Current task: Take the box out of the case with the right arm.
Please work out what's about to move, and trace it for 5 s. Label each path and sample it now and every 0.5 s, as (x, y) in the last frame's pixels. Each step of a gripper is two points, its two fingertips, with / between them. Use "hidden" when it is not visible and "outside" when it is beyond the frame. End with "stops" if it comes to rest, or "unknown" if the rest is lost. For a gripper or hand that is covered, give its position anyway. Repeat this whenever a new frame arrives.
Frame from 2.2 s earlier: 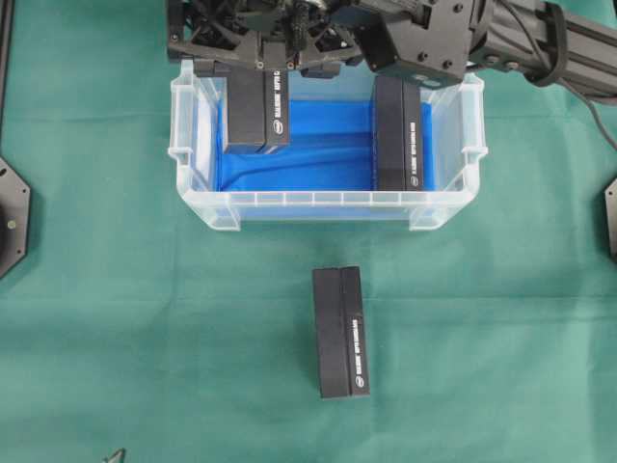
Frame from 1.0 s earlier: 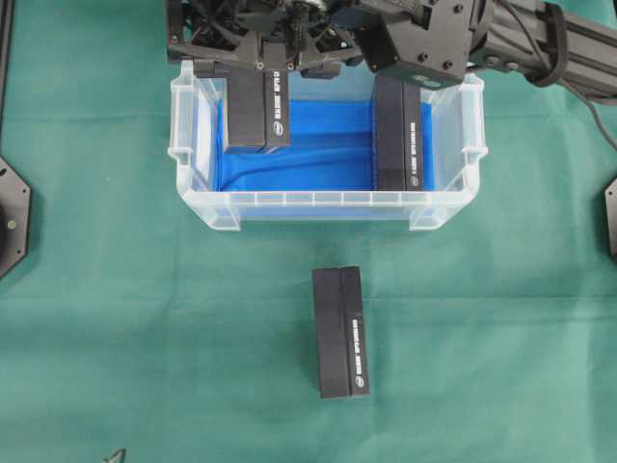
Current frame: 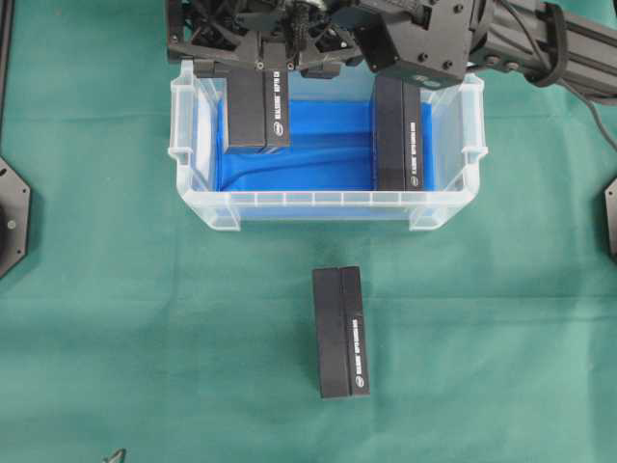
black RealSense box: (257, 66) (255, 70) (263, 165) (271, 259) (274, 316) (271, 322) (267, 335) (265, 342) (264, 348) (264, 337) (263, 334)
robot's right gripper: (222, 51)/(285, 59) (220, 58)/(284, 65) (221, 120)/(285, 125) (227, 236)/(294, 239) (234, 288)/(302, 289) (234, 299)/(300, 299) (234, 319)/(292, 318) (234, 334)/(286, 336) (238, 337)/(289, 340) (234, 331)/(301, 333) (235, 328)/(301, 330)

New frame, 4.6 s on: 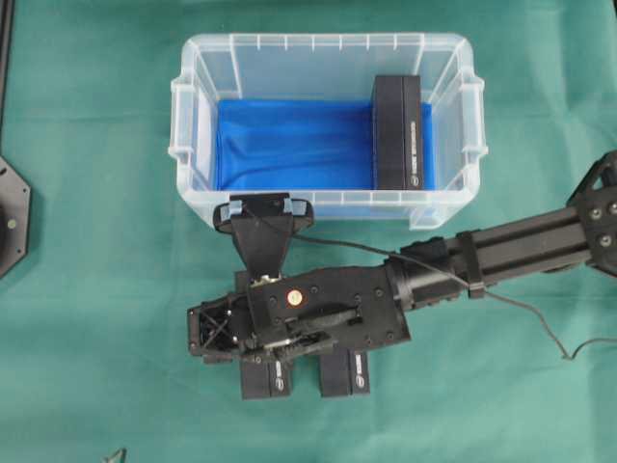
robot's right gripper: (234, 330)/(301, 332) (235, 325)/(301, 326) (240, 293)/(312, 296) (254, 287)/(323, 290) (375, 283)/(447, 287) (528, 280)/(601, 285) (535, 244)/(605, 247) (532, 119)/(601, 117) (526, 96)/(593, 95) (521, 97)/(588, 96) (422, 91)/(487, 90)

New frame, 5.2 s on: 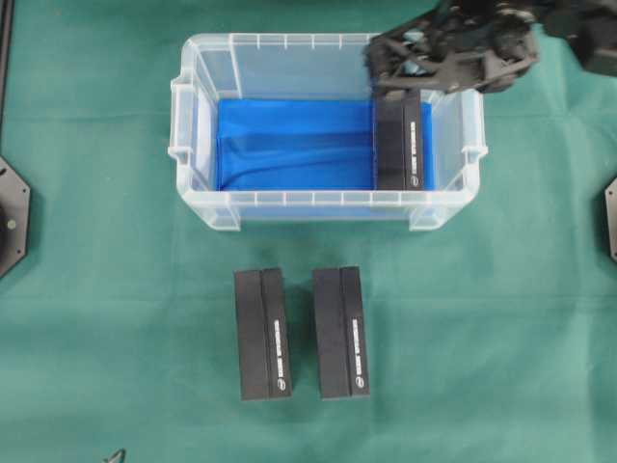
robot's right gripper: (388, 94)/(453, 91) (373, 102)/(438, 100) (373, 101)/(443, 98) (374, 106)/(445, 104) (373, 106)/(444, 104) (373, 107)/(443, 105) (373, 117)/(441, 116) (367, 132)/(431, 133) (377, 134)/(422, 136) (382, 134)/(428, 136) (381, 126)/(429, 127)

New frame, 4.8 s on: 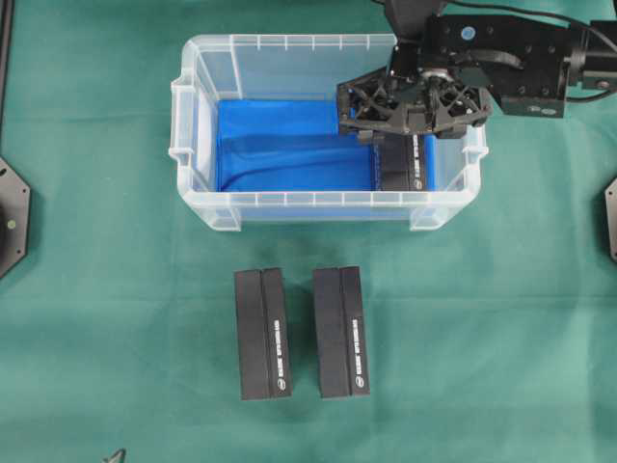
black RealSense box: (400, 137) (416, 116) (427, 81) (432, 81) (432, 81) (432, 81) (435, 82) (435, 82) (436, 91) (437, 113) (439, 135)
robot's right gripper: (381, 132)/(427, 134) (395, 96)/(448, 97) (407, 57)/(467, 59) (409, 56)/(470, 59) (410, 58)/(470, 60) (409, 58)/(470, 60) (413, 59)/(474, 60) (413, 59)/(474, 60) (413, 59)/(474, 60) (412, 59)/(474, 61) (417, 95)/(479, 97)

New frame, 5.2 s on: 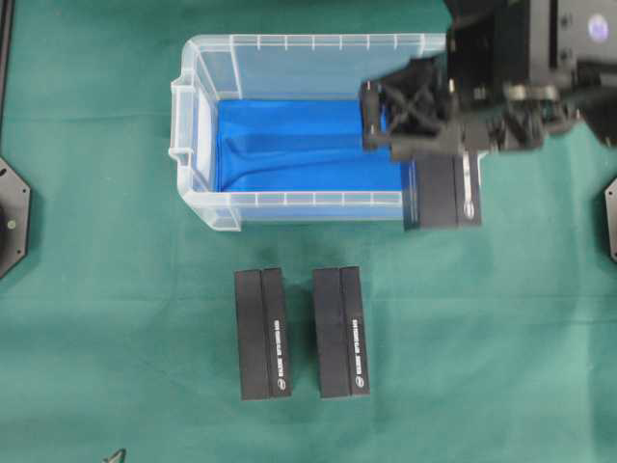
black RealSense box: (440, 144) (449, 253) (456, 301) (448, 313) (442, 322) (427, 328) stops
robot's right gripper: (416, 126)/(478, 128) (426, 227)/(490, 228) (433, 282)/(498, 283) (426, 295)/(486, 296) (423, 308)/(473, 311) (413, 315)/(460, 317) (405, 316)/(469, 321) (402, 316)/(467, 321) (406, 301)/(480, 306) (418, 286)/(497, 290) (481, 272)/(556, 277)

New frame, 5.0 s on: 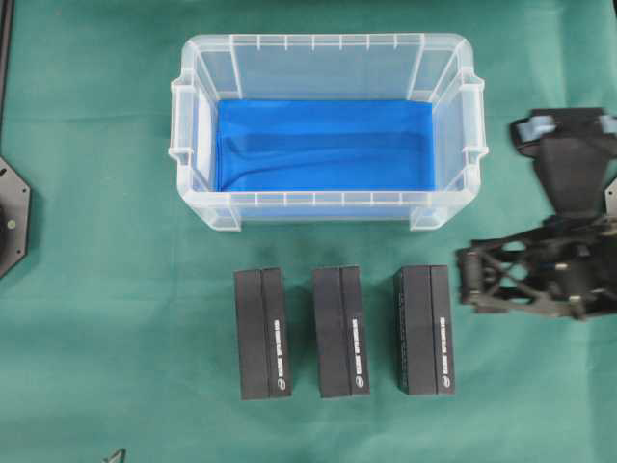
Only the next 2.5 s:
robot's right gripper: (481, 272)/(556, 277) (561, 257)/outside (551, 202)/outside (554, 115)/outside stops

